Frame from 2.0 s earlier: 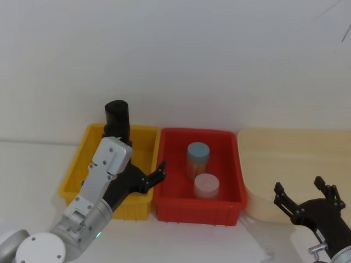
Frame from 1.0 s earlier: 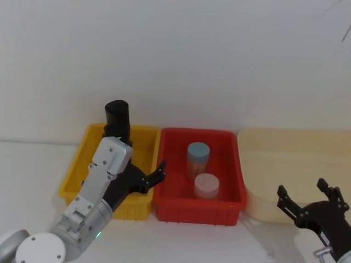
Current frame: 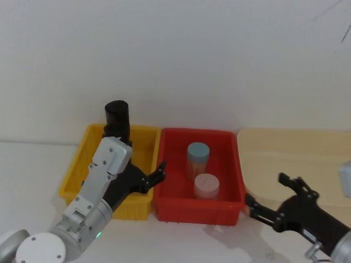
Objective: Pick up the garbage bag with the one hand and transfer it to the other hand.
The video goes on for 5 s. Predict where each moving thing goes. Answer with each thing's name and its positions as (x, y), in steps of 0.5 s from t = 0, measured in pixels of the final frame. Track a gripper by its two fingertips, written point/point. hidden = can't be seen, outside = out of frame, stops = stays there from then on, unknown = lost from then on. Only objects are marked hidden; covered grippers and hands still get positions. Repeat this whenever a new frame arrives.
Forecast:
pink-lidded toothpick jar: (206, 193) (206, 193) (206, 193) (206, 193) (206, 193) (206, 193) (206, 192) (238, 163) (270, 135) (299, 116) (303, 146)
robot's right gripper: (246, 197)/(278, 177) (214, 187)/(244, 165) (203, 185)/(231, 163) (198, 193)/(223, 168) (193, 193)/(217, 168) (191, 190)/(212, 169) (194, 186)/(210, 170) (207, 161)/(225, 145) (249, 111)/(271, 98) (289, 106)/(313, 95) (291, 136)/(312, 125)

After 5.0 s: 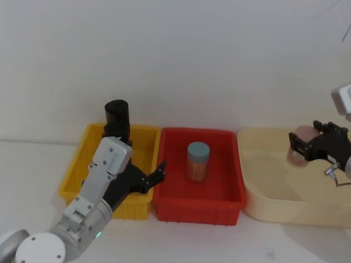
pink-lidded toothpick jar: (303, 146) (302, 177) stops
black garbage bag roll: (117, 159) (117, 159) (117, 159) (117, 159) (117, 159) (117, 159) (118, 159) (118, 159) (122, 151) (141, 113) (165, 88)
robot's left gripper: (133, 140)/(166, 160) (133, 140)/(166, 160) (136, 138)/(168, 159) (124, 148)/(158, 168) (93, 143)/(128, 160) (91, 132)/(123, 148) (107, 131)/(135, 144) (119, 132)/(136, 141) (123, 130)/(135, 135) (136, 89)/(147, 94) (171, 56)/(181, 61)
robot's right gripper: (291, 136)/(312, 125) (286, 150)/(317, 134) (286, 154)/(317, 137) stops

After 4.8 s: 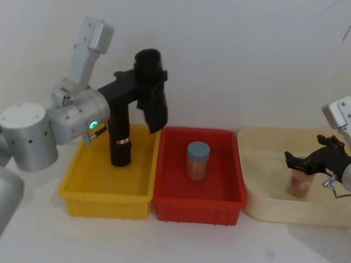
black garbage bag roll: (152, 90) (183, 85) (199, 94) (204, 99) stops
robot's left gripper: (156, 64)/(167, 69) (190, 57)/(201, 62) (207, 71)/(217, 76) (211, 76)/(221, 80) (213, 78)/(223, 82) stops
robot's right gripper: (286, 155)/(317, 138) (286, 155)/(317, 138) (286, 155)/(317, 138) (280, 149)/(310, 132) (255, 144)/(283, 124) (231, 143)/(257, 125) (217, 132)/(243, 117) (203, 129)/(228, 113) (194, 129)/(218, 112) (186, 125)/(209, 110) (188, 121)/(201, 112)

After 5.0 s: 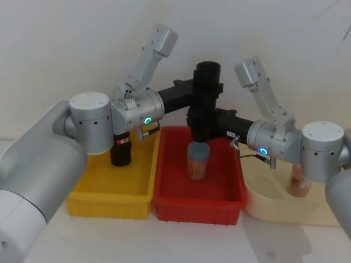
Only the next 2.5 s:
black garbage bag roll: (205, 101) (212, 100) (247, 120) (276, 139) (285, 148) (285, 147)
robot's left gripper: (213, 78)/(224, 83) (208, 75)/(230, 86) stops
robot's right gripper: (188, 121)/(201, 112) (196, 119)/(210, 110) (231, 117)/(247, 110) (266, 130)/(288, 120) (274, 139)/(303, 125) (280, 135)/(310, 122)

